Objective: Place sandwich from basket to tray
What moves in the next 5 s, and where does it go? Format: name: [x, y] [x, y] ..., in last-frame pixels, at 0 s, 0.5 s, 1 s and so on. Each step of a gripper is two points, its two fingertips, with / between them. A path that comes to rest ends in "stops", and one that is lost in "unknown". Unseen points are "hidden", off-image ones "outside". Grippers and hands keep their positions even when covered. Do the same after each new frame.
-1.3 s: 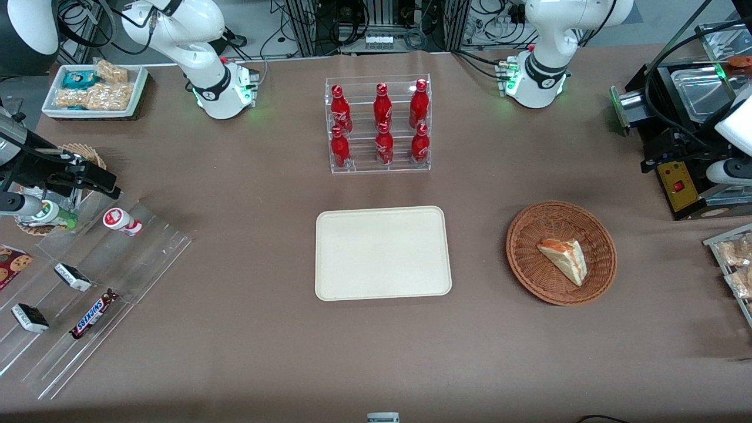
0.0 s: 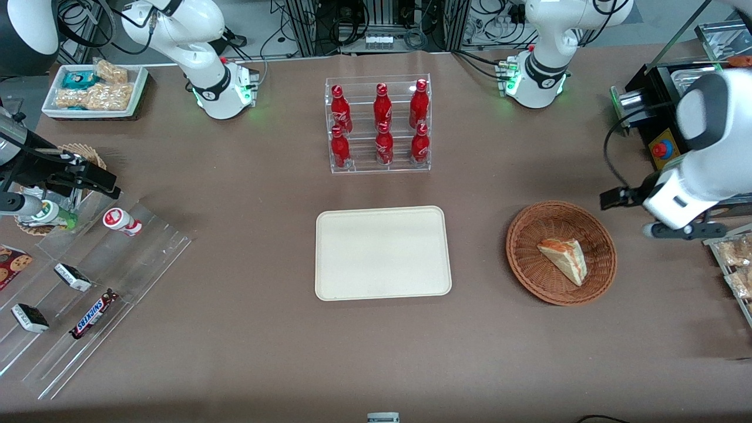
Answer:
triangular sandwich: [565, 258] [565, 258] [565, 258] [566, 258] [529, 260] [455, 268] [406, 262] [378, 256] stops
gripper: [605, 205]/[646, 204] [585, 238]/[612, 220] [574, 262]/[588, 236] [565, 260]/[575, 241] [553, 257]/[558, 251] [457, 254]/[462, 252] [387, 245]/[392, 244] [372, 250]/[388, 246] [409, 255]/[445, 243] [561, 242]/[604, 236] [633, 206]/[682, 203]

